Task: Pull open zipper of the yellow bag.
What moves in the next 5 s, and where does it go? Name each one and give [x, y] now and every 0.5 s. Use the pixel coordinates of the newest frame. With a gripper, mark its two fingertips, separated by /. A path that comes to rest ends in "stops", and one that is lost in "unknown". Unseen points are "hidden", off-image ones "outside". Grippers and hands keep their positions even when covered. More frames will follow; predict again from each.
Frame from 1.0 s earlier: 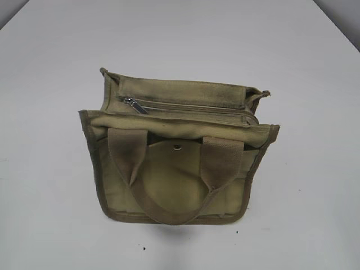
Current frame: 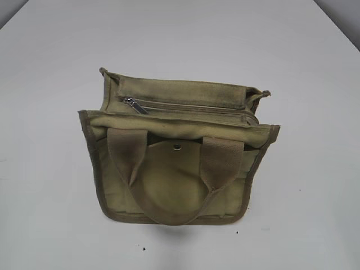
robot's left gripper: outside outside outside [81, 80]/[92, 69] [122, 92]/[133, 83] [139, 82]/[140, 82] [142, 83]/[143, 82] stops
robot's right gripper: outside outside [344, 112]/outside [219, 85]/[241, 56] [173, 87]/[190, 63] [153, 94]/[166, 72] [143, 101]/[155, 79] [137, 87]/[151, 67] [128, 110]/[142, 90] [144, 111]/[147, 105] [160, 110]/[160, 110]

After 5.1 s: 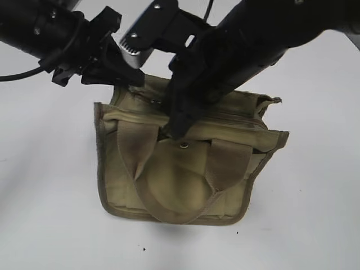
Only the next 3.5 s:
robot's left gripper: [143, 84]/[144, 84] [144, 83]/[145, 82] [133, 81]/[140, 77] outside/[21, 43] outside stops
robot's right gripper: [171, 109]/[171, 109] [267, 114]/[267, 114] [269, 122]/[283, 113] [338, 171]/outside outside outside stops

